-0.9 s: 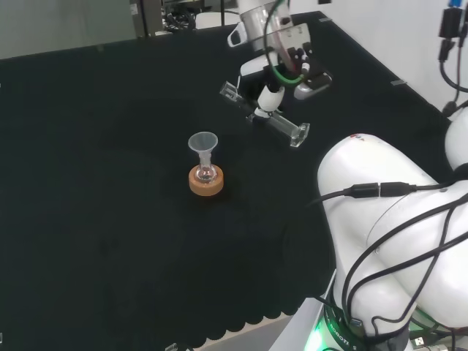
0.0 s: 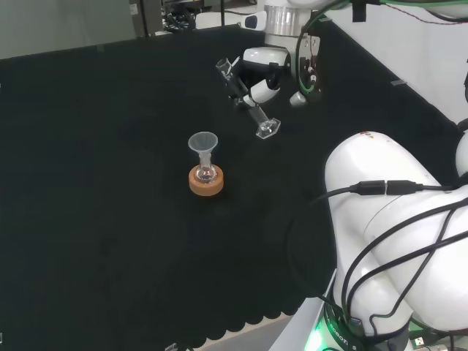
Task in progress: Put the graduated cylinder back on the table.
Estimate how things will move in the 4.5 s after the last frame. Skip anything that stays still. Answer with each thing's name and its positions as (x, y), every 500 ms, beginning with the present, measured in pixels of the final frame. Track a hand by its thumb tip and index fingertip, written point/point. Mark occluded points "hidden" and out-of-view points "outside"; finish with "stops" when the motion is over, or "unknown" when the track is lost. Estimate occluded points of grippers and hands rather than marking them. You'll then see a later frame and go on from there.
five-fingered robot hand: (238, 102)/(231, 88) (236, 100)/(230, 84) (233, 100)/(229, 85) (230, 104)/(227, 88) (231, 104)/(227, 87) (231, 103)/(227, 86) (232, 103)/(227, 82) (232, 100)/(228, 72) (237, 89)/(236, 54) (249, 70)/(250, 29)

